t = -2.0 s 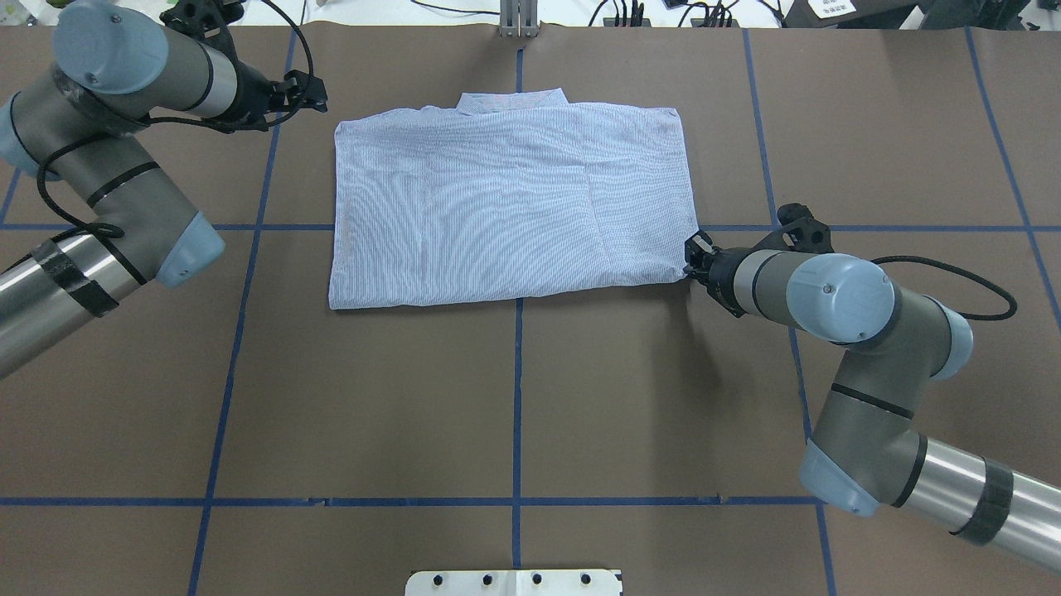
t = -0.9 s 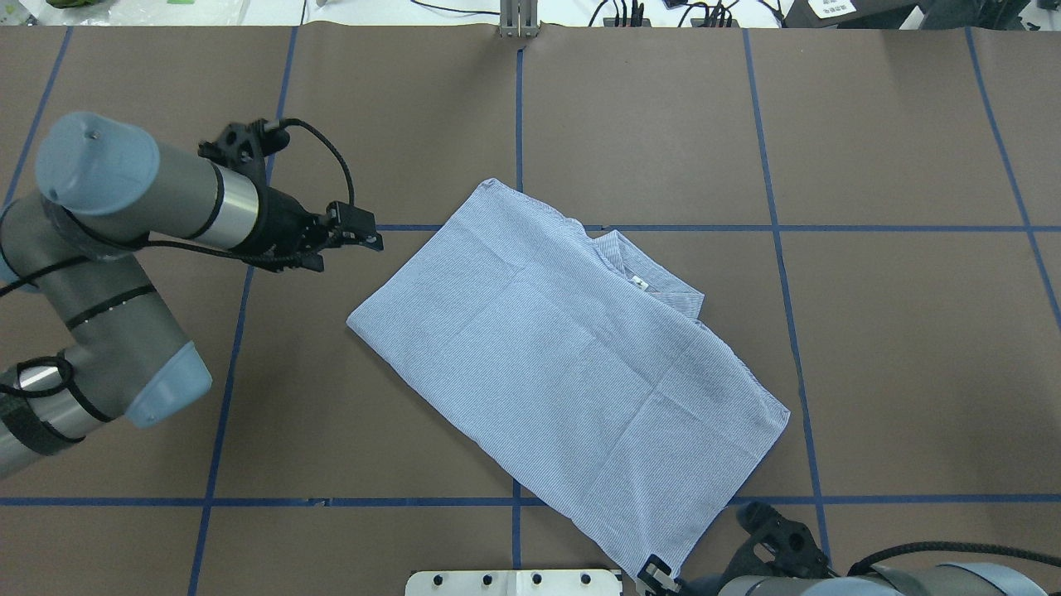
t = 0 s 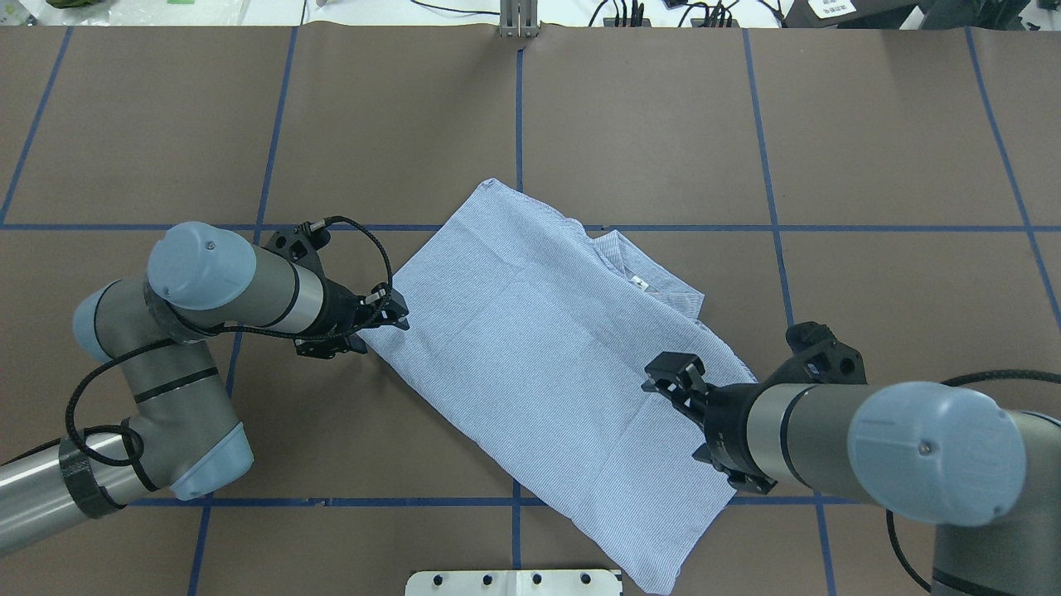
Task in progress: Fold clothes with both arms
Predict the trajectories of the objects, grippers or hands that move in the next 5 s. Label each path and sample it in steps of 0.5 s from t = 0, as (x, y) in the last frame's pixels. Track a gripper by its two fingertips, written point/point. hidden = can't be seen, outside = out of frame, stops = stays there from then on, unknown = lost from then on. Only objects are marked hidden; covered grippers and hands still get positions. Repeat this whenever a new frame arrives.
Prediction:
robot's left gripper: (363, 346)/(405, 322) (372, 339)/(388, 330) (373, 332)/(373, 332) (358, 342)/(381, 329) (353, 347)/(386, 329) (358, 346)/(387, 330) (366, 343)/(382, 334) (370, 332)/(370, 332) (340, 322)/(369, 311) (341, 325)/(380, 311) (354, 324)/(374, 317)
robot's right gripper: (650, 389)/(696, 451) (640, 351)/(684, 411) (629, 342)/(672, 402) (624, 340)/(667, 399) stops

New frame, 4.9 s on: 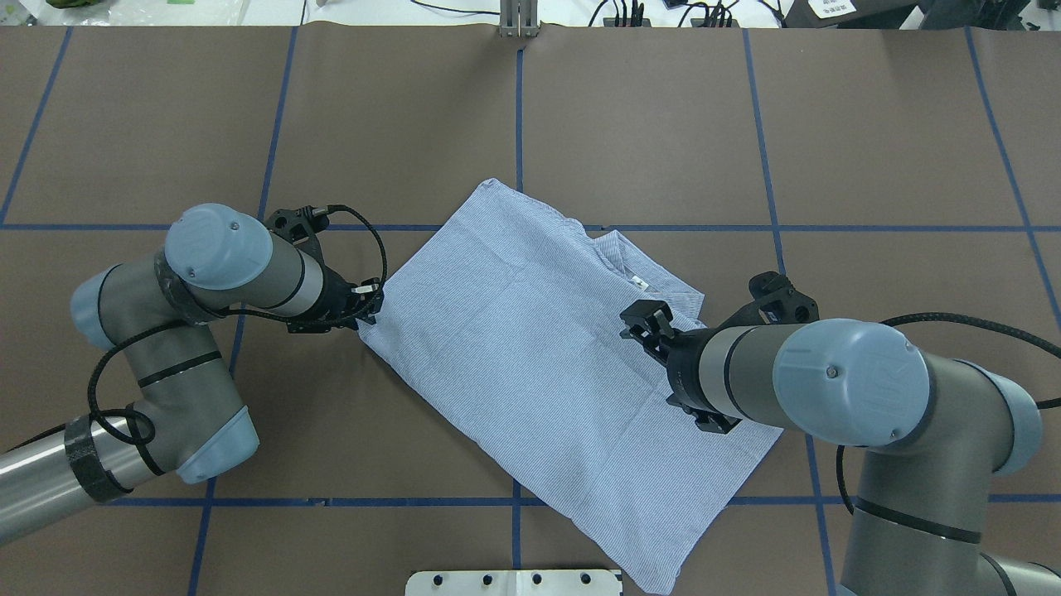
light blue striped shirt: (570, 376) (567, 373) (547, 355) (509, 312) (490, 281) stops
robot's left gripper: (349, 325)/(378, 314) (364, 320)/(364, 320) (355, 247)/(355, 247) (378, 126)/(379, 125) (382, 111)/(400, 106) (328, 150)/(373, 137) stops
robot's right gripper: (628, 334)/(671, 393) (630, 332)/(672, 392) (642, 317)/(683, 379) (645, 314)/(687, 376) (617, 367)/(661, 425) (581, 419)/(620, 474) (574, 397)/(606, 452) (573, 394)/(604, 449) (568, 399)/(599, 453) (569, 408)/(597, 458) (581, 429)/(585, 436)

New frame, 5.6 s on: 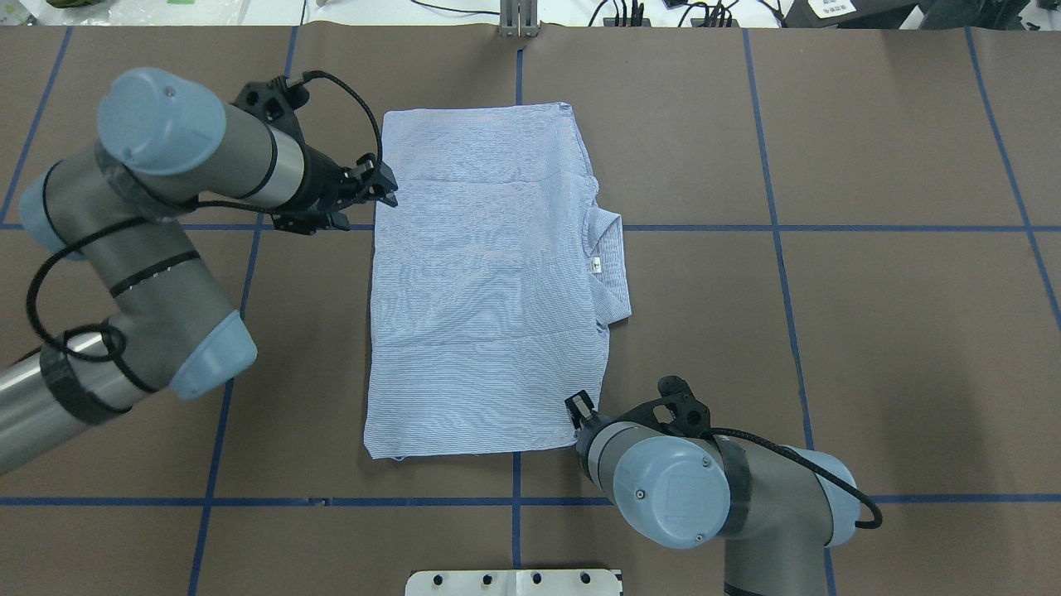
light blue striped shirt: (489, 280) (498, 302) (499, 306) (500, 307) (500, 308) (519, 344) (527, 365) (529, 329) (523, 303) (517, 286) (512, 272)
robot's left gripper: (348, 223)/(391, 202) (370, 359)/(412, 332) (366, 445)/(407, 417) (371, 478)/(409, 452) (391, 467)/(391, 467) (405, 489)/(406, 488) (422, 530)/(422, 530) (425, 419)/(425, 418) (415, 292)/(416, 292) (414, 214)/(415, 214) (417, 184)/(417, 184)
robot's right gripper: (584, 433)/(585, 434) (591, 456)/(592, 457) (593, 463)/(593, 464) (592, 463)/(593, 465) (593, 462)/(594, 464) (622, 501)/(623, 502) (655, 511)/(656, 512) (630, 348)/(631, 350) (612, 250)/(612, 252) (597, 202)/(598, 203) (595, 182)/(596, 183)

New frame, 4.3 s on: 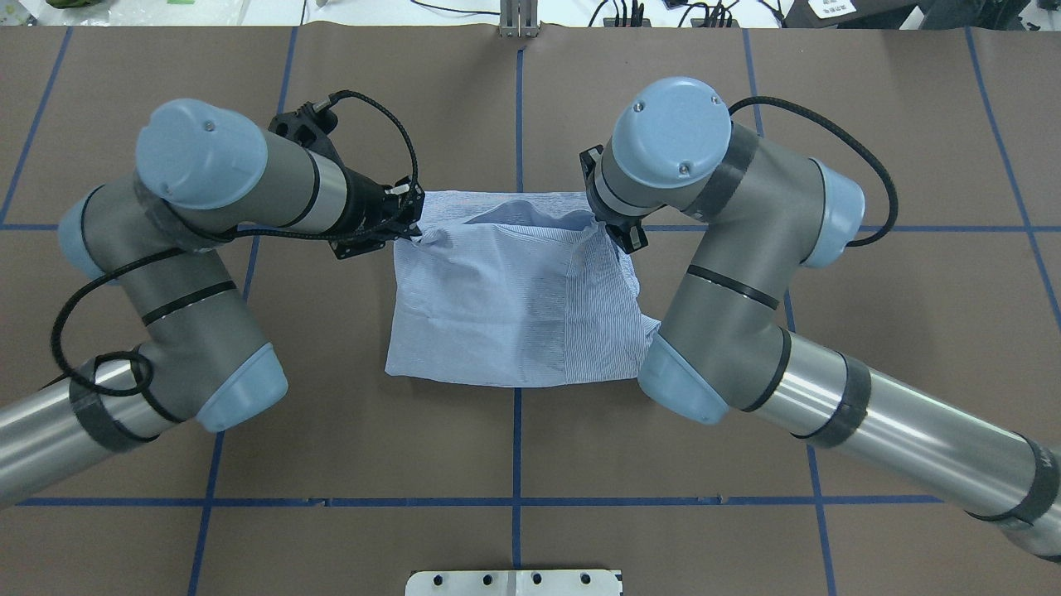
light blue striped shirt: (519, 291) (513, 274) (514, 265) stops
robot's left gripper: (413, 235)/(414, 235) (415, 192)/(416, 191) (417, 171)/(423, 168) (374, 146)/(414, 126) (260, 138)/(313, 136) (79, 103)/(134, 127) outside outside outside outside outside
robot's right gripper: (601, 215)/(602, 217) (592, 185)/(593, 186) (601, 176)/(602, 178) (610, 124)/(637, 159) (711, 124)/(761, 157) (878, 132)/(940, 145) outside outside outside outside outside

